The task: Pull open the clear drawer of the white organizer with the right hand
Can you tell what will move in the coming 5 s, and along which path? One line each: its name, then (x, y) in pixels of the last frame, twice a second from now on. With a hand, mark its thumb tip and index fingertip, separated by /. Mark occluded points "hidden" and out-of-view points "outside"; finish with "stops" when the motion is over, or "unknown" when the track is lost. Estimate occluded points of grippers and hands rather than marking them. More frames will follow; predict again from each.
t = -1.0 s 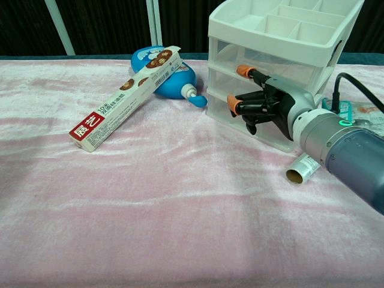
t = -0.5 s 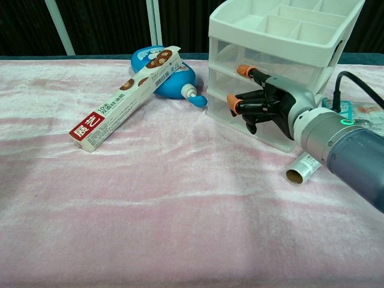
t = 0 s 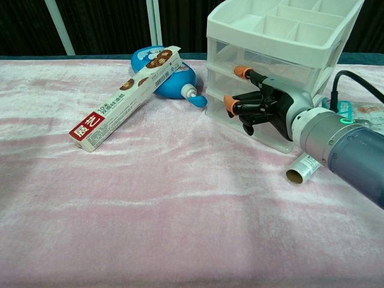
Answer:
clear plastic drawer: (274, 53) (270, 55) (265, 59) (260, 63) (253, 69) (248, 73) (242, 80) (237, 85) stops
white organizer: (277, 65) (276, 66) (275, 66) (275, 66) (271, 68) (268, 70) stops
five-fingered robot hand: (226, 97)/(236, 70) (222, 99)/(230, 72) (216, 105)/(223, 76) (209, 112)/(217, 80) (200, 120)/(207, 86) (195, 126)/(202, 89) (190, 138)/(196, 99) (184, 146)/(190, 106) (189, 160)/(191, 122) (207, 175)/(209, 138) (260, 175)/(264, 139)

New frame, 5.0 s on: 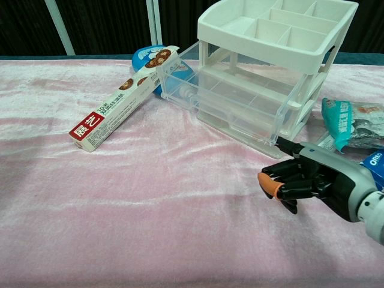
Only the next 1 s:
five-fingered robot hand: (260, 175)/(264, 139) (347, 142)/(335, 103) outside

